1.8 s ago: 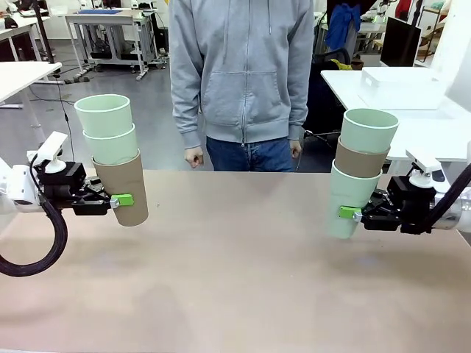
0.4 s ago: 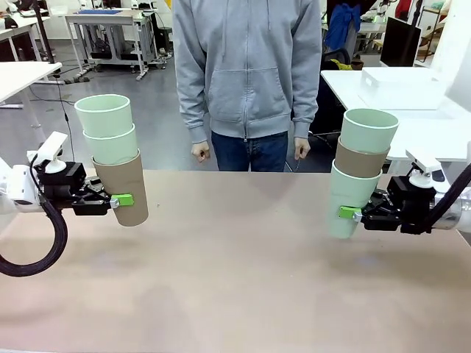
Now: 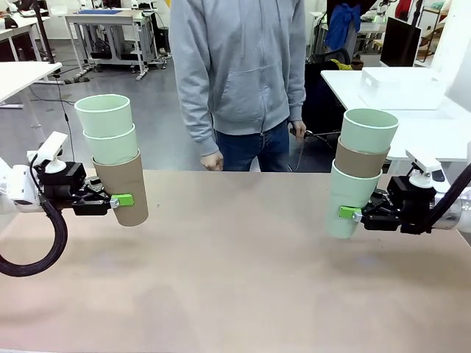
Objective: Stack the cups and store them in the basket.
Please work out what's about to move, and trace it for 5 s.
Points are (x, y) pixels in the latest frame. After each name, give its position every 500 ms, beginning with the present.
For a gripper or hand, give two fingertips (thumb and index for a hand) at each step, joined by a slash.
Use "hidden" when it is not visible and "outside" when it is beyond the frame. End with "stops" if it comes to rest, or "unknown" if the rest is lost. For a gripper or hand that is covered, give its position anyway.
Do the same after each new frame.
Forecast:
white plastic basket: (403, 88) (403, 88) (403, 88) (403, 88) (403, 88) (397, 87) (377, 77) (363, 74) (341, 86) (316, 100) (292, 115)
hand on the left: (222, 166)/(216, 170) (267, 157)/(261, 159) (298, 144)/(292, 145) (351, 107)/(347, 113) (406, 79)/(407, 87) (439, 75)/(445, 80) (408, 73)/(403, 79) (381, 72)/(374, 78) (336, 80)/(331, 87) (286, 90)/(284, 98) (237, 100)/(237, 110)
hand on the right: (297, 136)/(301, 138) outside outside outside outside (364, 63)/(365, 78) outside (355, 51)/(350, 54) (351, 61)/(345, 66) (346, 74)/(338, 81) (340, 86)/(332, 96)

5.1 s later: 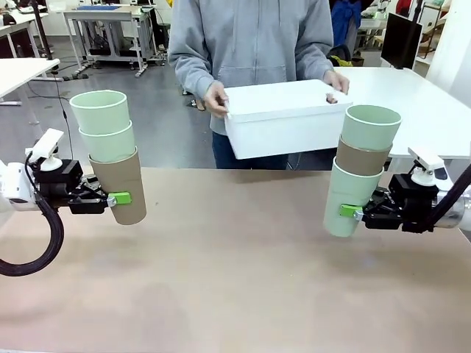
white plastic basket: (287, 118) (270, 145) (253, 172) (241, 193) (241, 190) (238, 193) (239, 197) (239, 198) (242, 196) (245, 195) (248, 195)
green-brown-green cup stack: (358, 169) (358, 169) (358, 169) (358, 169) (358, 169) (358, 169) (358, 169) (359, 168) (373, 143) (365, 118) (311, 119)
hand on the left: (227, 101)/(227, 112) (204, 120)/(208, 133) (182, 138)/(189, 155) (164, 153)/(174, 172) (166, 151)/(175, 168) (161, 154)/(171, 171) (166, 148)/(173, 164) (170, 141)/(175, 158) (173, 138)/(179, 155) (177, 136)/(183, 154) (182, 137)/(187, 154)
hand on the right: (339, 89)/(330, 99) (331, 114)/(322, 126) (323, 139)/(314, 153) (317, 159)/(307, 174) (319, 154)/(308, 168) (317, 160)/(305, 174) (318, 178)/(306, 187) (319, 189)/(305, 193) (322, 188)/(307, 191) (325, 188)/(310, 191) (327, 188)/(312, 191)
robot's right gripper: (329, 188)/(337, 208) (329, 188)/(337, 208) (329, 188)/(337, 208) (329, 188)/(337, 208) (329, 188)/(337, 208) (329, 188)/(337, 208) (329, 188)/(337, 208) (329, 188)/(337, 208) (345, 170)/(354, 188) (348, 131)/(359, 141) (305, 125)/(312, 132)

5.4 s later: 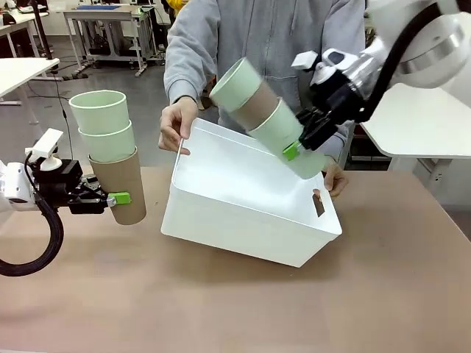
white plastic basket: (249, 194) (249, 198) (251, 197) (252, 197) (252, 196) (249, 195) (243, 194) (243, 194) (243, 193) (253, 190) (265, 187)
green-brown-green cup stack: (269, 120) (258, 134) (256, 148) (249, 170) (242, 190) (244, 199) (247, 203) (249, 207) (251, 210) (263, 210) (278, 210)
hand on the left: (185, 137)/(190, 154) (184, 142)/(184, 156) (185, 141)/(184, 155) (186, 140)/(185, 154) (186, 139)/(185, 153) (184, 137)/(183, 151) (179, 137)/(177, 150) (177, 138)/(176, 151) (176, 139)/(175, 152) (179, 143)/(179, 155) (184, 147)/(183, 159)
hand on the right: (328, 188)/(314, 191) (328, 191)/(314, 194) (329, 191)/(315, 194) (329, 191)/(315, 194) (329, 190)/(315, 193) (327, 190)/(313, 193) (322, 190)/(308, 192) (323, 190)/(309, 192) (323, 189)/(309, 191) (334, 178)/(321, 180) (347, 163)/(335, 166)
robot's right gripper: (277, 146)/(284, 155) (266, 161)/(272, 172) (267, 166)/(273, 177) (265, 189)/(266, 204) (258, 205)/(255, 220) (256, 214)/(253, 230) (256, 211)/(253, 229) (271, 175)/(269, 193) (334, 118)/(339, 133) (365, 117)/(375, 138) (362, 118)/(372, 139)

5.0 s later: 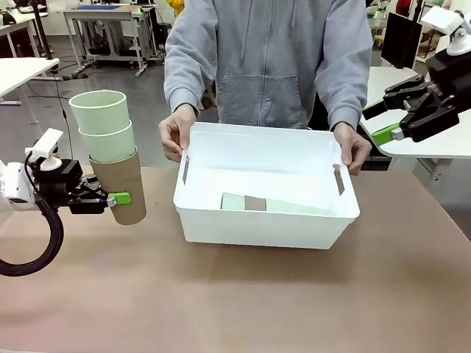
white plastic basket: (265, 187) (264, 186) (262, 190) (261, 194) (259, 197) (259, 200) (258, 202) (256, 199) (256, 197) (256, 196) (258, 194)
green-brown-green cup stack: (278, 210) (277, 207) (267, 213) (241, 223) (237, 226) (235, 229) (234, 231) (233, 228) (233, 225) (234, 224) (237, 222)
green-green-brown cup stack: (113, 156) (113, 156) (113, 156) (112, 150) (118, 120) (168, 94) (221, 111) (241, 141) (248, 161) (252, 174) (256, 180)
hand on the left: (184, 147)/(183, 159) (182, 149)/(183, 162) (179, 166)/(184, 180) (179, 173)/(185, 188) (174, 175)/(181, 190) (171, 177)/(179, 192) (170, 178)/(177, 194) (170, 176)/(176, 192) (170, 173)/(176, 189) (171, 172)/(177, 188) (174, 171)/(180, 186)
hand on the right: (347, 163)/(335, 166) (344, 156)/(332, 160) (338, 145)/(327, 151) (336, 144)/(327, 151) (334, 148)/(325, 153) (334, 150)/(325, 156) (333, 153)/(325, 158) (332, 152)/(323, 158) (331, 149)/(322, 155) (330, 147)/(321, 154) (329, 145)/(321, 152)
robot's left gripper: (131, 198)/(139, 177) (131, 198)/(139, 177) (131, 198)/(139, 177) (131, 198)/(139, 177) (131, 165)/(135, 144) (177, 146)/(174, 122) (212, 157)/(206, 133) (230, 179)/(223, 156) (237, 195)/(229, 174) (238, 202)/(231, 182) (242, 209)/(236, 188)

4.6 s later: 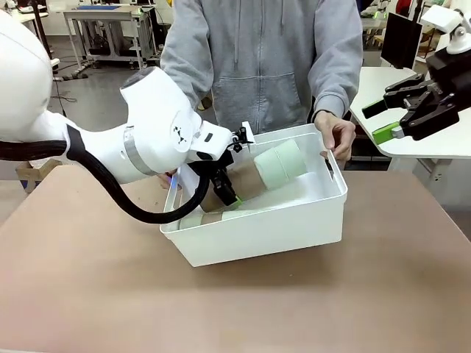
white plastic basket: (256, 196) (258, 193) (265, 195) (263, 192) (263, 192) (259, 184) (257, 177) (258, 177) (257, 171) (256, 147) (258, 124)
green-brown-green cup stack: (235, 224) (238, 221) (245, 223) (243, 219) (242, 218) (239, 204) (237, 193) (238, 193) (238, 192) hidden hidden
green-green-brown cup stack: (252, 176) (257, 181) (248, 193) (247, 193) (247, 193) (242, 183) (240, 175) (240, 174) (240, 170) (243, 147) (244, 122)
hand on the left: (171, 172)/(177, 188) (175, 171)/(181, 186) (181, 173)/(187, 188) (180, 169)/(185, 185) (180, 166)/(186, 182) (179, 148)/(183, 164) (178, 133)/(182, 150) (179, 133)/(183, 151) (180, 128)/(184, 146) (188, 108)/(191, 124) (196, 91)/(199, 103)
hand on the right: (330, 147)/(321, 154) (329, 145)/(321, 152) (333, 149)/(324, 154) (333, 143)/(325, 151) (333, 146)/(325, 153) (334, 144)/(325, 151) (335, 142)/(325, 150) (336, 141)/(325, 148) (335, 135)/(325, 143) (331, 114)/(322, 124) (322, 94)/(315, 104)
robot's left gripper: (238, 204)/(232, 183) (242, 209)/(237, 188) (246, 211)/(240, 187) (244, 193)/(241, 171) (169, 112)/(178, 97) (23, 103)/(54, 86) (18, 110)/(48, 91) stops

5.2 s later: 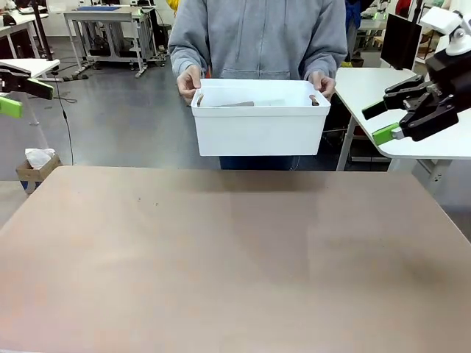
white plastic basket: (260, 117) (274, 110) (301, 98) (338, 81) (366, 69) (379, 65) (389, 72) (393, 83) (395, 86) stops
green-green-brown cup stack: (244, 113) (258, 104) (273, 98) hidden hidden hidden hidden hidden hidden hidden hidden
hand on the left: (198, 87)/(201, 97) (214, 86)/(217, 98) (255, 79)/(257, 92) (316, 68)/(317, 79) (363, 61)/(362, 70) (388, 59)/(385, 66) (407, 69)/(402, 76) (411, 75)/(406, 84) (405, 79)/(401, 87) (381, 91)/(377, 98) (333, 118)/(327, 121)
hand on the right: (317, 88)/(311, 97) (318, 77)/(312, 86) (332, 64)/(326, 73) (353, 50)/(348, 59) (364, 41)/(360, 48) (363, 37)/(359, 44) (375, 47)/(370, 53) (381, 58)/(377, 64) outside outside outside

